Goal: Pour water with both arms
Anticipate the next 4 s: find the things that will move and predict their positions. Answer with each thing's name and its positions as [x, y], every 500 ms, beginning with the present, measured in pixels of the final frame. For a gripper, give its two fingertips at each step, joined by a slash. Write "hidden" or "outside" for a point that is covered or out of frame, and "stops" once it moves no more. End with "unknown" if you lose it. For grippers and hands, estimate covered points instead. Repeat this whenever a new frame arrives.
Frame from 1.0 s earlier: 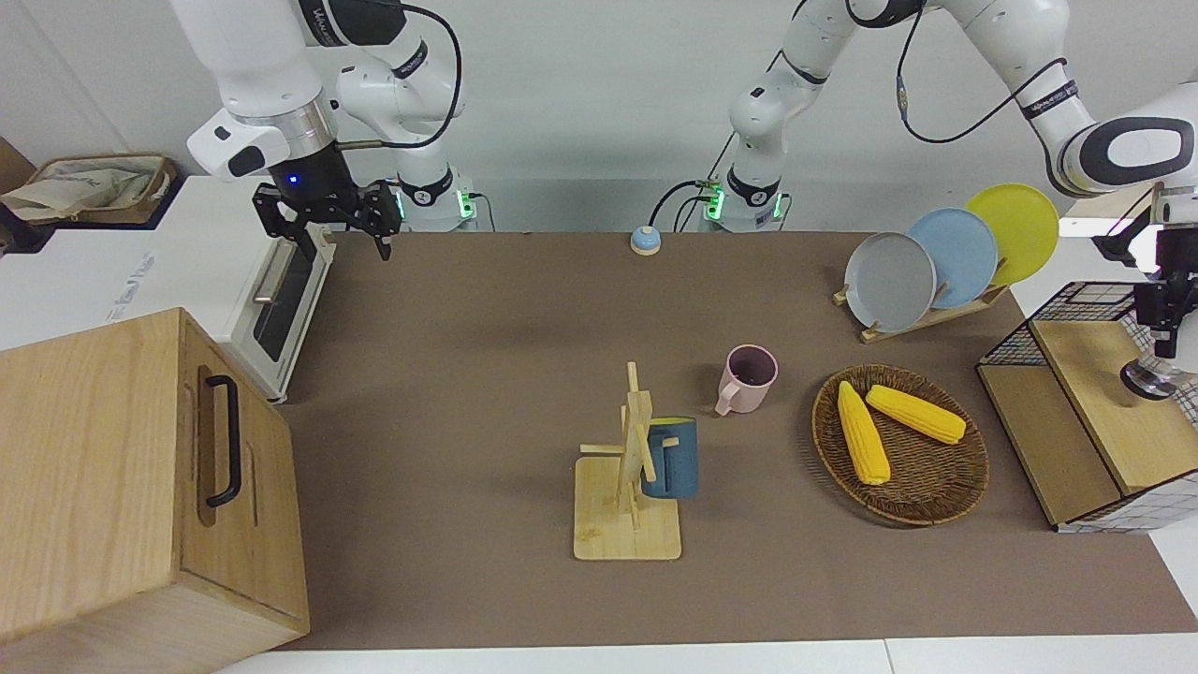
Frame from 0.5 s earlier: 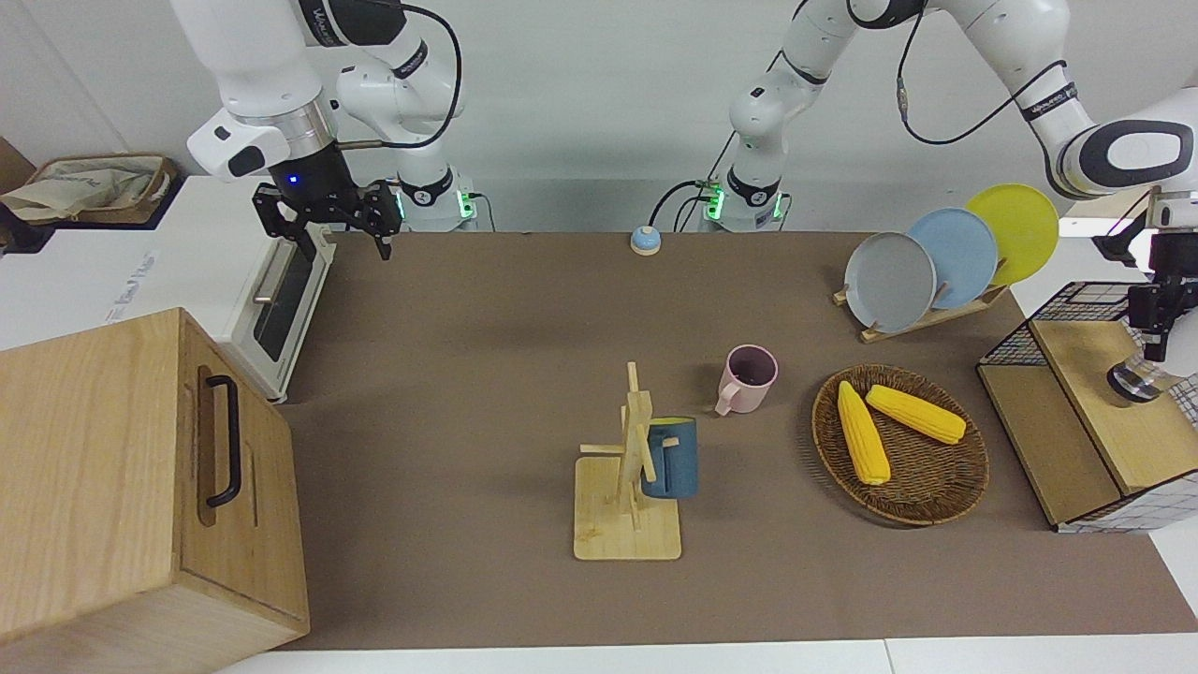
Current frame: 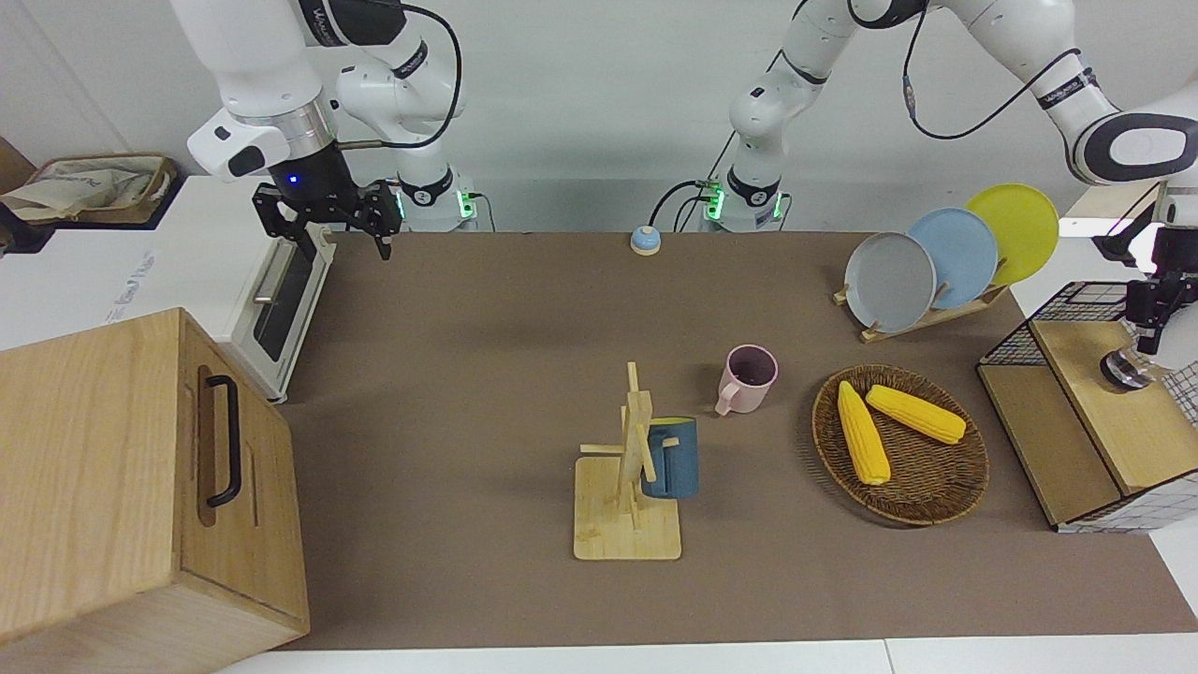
right gripper: [1146, 352]/[1175, 331] [1145, 354]/[1175, 333] [1141, 361]/[1178, 338] [1132, 354]/[1185, 333] [1118, 325]/[1177, 310] [1099, 277]/[1164, 278] [1045, 254]/[1118, 264] [954, 260]/[1024, 267] [874, 266]/[942, 270]

